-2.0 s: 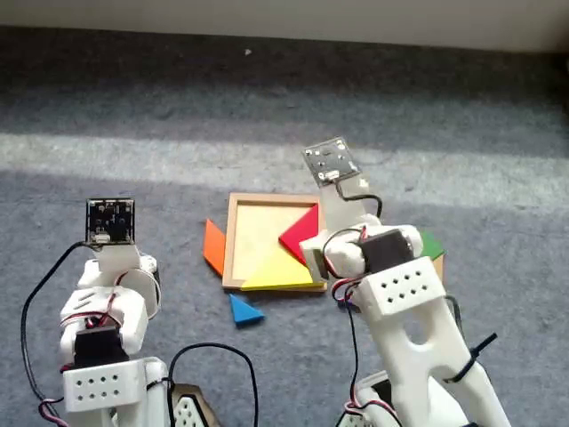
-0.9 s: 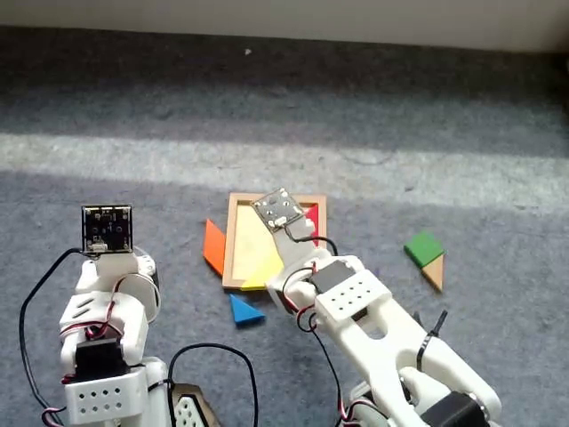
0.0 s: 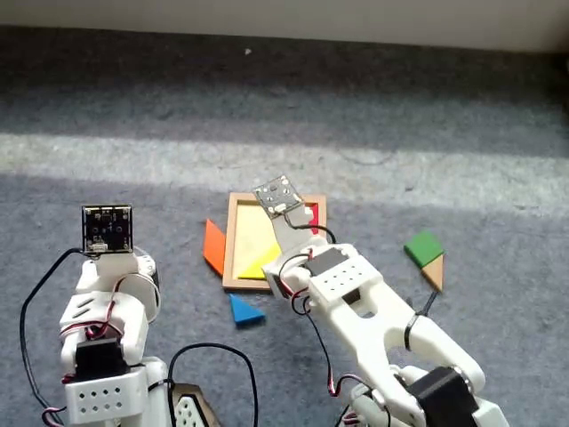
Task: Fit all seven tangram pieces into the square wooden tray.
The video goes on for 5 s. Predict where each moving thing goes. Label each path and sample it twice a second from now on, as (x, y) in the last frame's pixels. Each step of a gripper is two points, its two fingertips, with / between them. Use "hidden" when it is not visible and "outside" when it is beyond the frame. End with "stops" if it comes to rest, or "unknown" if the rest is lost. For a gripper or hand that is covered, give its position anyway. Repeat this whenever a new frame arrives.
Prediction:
right gripper: (293, 279)/(303, 273) (296, 278)/(306, 271) (287, 280)/(297, 274) (299, 278)/(309, 272) (311, 275)/(322, 270) (331, 272)/(343, 267) (378, 266)/(393, 264) (400, 272)/(422, 273) (421, 278)/(452, 281) (421, 272)/(449, 276) (426, 269)/(447, 273)

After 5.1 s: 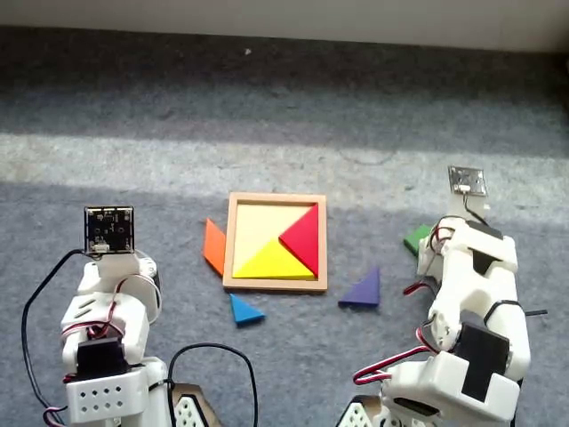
right gripper: (428, 269)/(446, 272) (391, 262)/(408, 262) (354, 256)/(370, 251) (317, 250)/(332, 240) (306, 238)/(318, 226) (295, 227)/(304, 213) (288, 224)/(297, 210) (278, 227)/(291, 212) (275, 225)/(289, 210) (277, 219)/(291, 206) (276, 220)/(290, 207)

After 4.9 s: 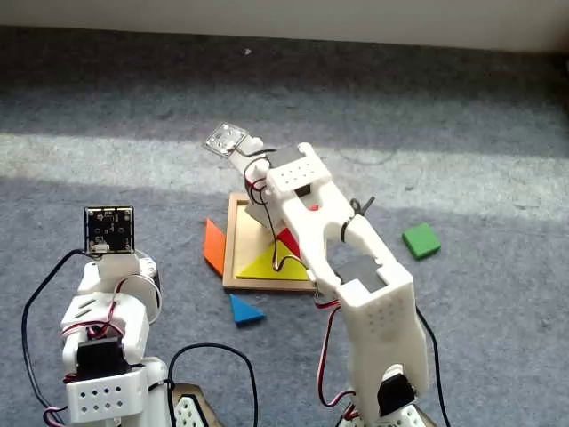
green square: (421, 241) (421, 241) (421, 241) (421, 241) (421, 241) (421, 241) hidden (384, 225) (337, 216) hidden hidden
right gripper: (275, 223)/(289, 211) (282, 207)/(297, 195) (292, 208)/(307, 197) (338, 225)/(360, 215) (385, 242)/(413, 232) (407, 247)/(436, 237) (405, 241)/(432, 231) (371, 231)/(397, 219) (303, 230)/(326, 215) (267, 242)/(289, 224) (265, 245)/(285, 227)

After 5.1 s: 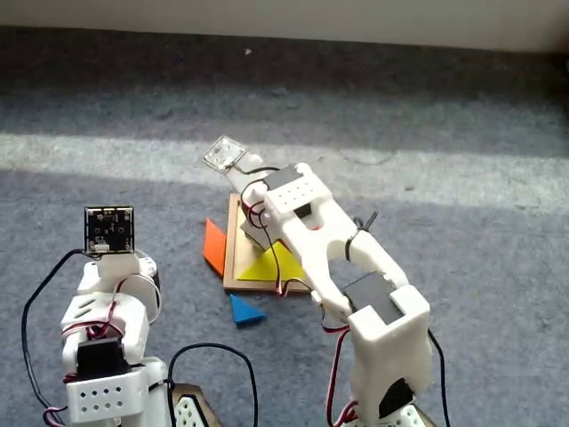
right gripper: (264, 246)/(284, 228) (267, 241)/(287, 223) (269, 238)/(290, 220) (269, 241)/(289, 224) (263, 246)/(282, 228) (260, 248)/(277, 231) (276, 242)/(287, 232) (285, 243)/(296, 234) (276, 245)/(287, 236) (268, 247)/(278, 238) (266, 246)/(277, 236)

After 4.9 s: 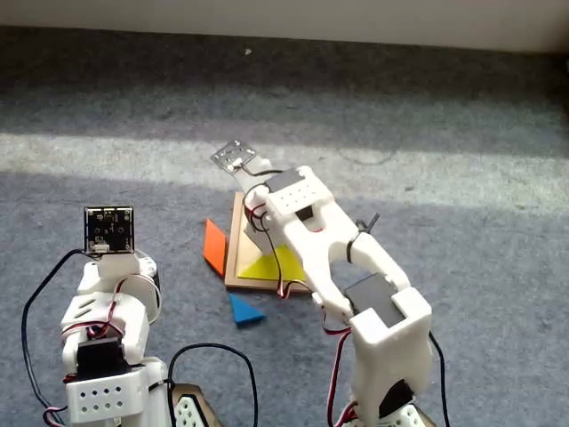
green square: hidden (274, 222) (290, 229) hidden (290, 229) (290, 229) (290, 229) (290, 229) (290, 229) (290, 229) hidden
red large triangle: (307, 241) (307, 241) (316, 250) (316, 250) (316, 250) (316, 250) (316, 250) (316, 250) (316, 250) (316, 250) hidden
left gripper: (127, 283)/(140, 283) (127, 283)/(140, 283) (127, 283)/(140, 283) (127, 283)/(140, 283) (115, 285)/(127, 283) stops
right gripper: (267, 248)/(277, 238) (265, 235)/(275, 225) (279, 231)/(290, 222) (276, 244)/(286, 235) (253, 302)/(265, 287) (238, 322)/(256, 296) (234, 327)/(253, 299) (234, 326)/(252, 301) (236, 325)/(251, 303) (238, 323)/(250, 305) (255, 301)/(267, 285)

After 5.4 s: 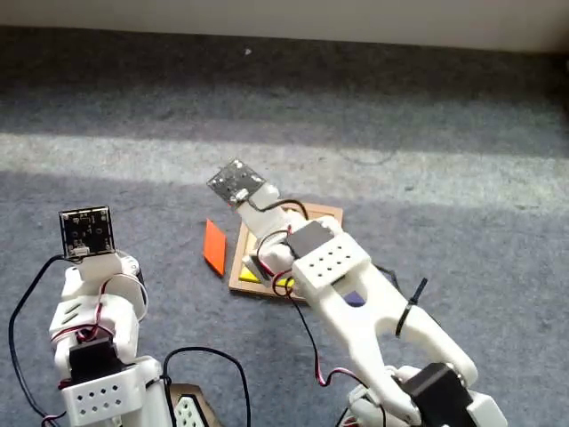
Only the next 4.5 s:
right gripper: (271, 278)/(284, 264) (271, 267)/(282, 250) (271, 262)/(279, 245) (275, 267)/(280, 249) (279, 270)/(281, 250) (281, 266)/(287, 246) (288, 266)/(300, 252) (290, 270)/(303, 258) (289, 271)/(301, 260) (294, 264)/(306, 254)

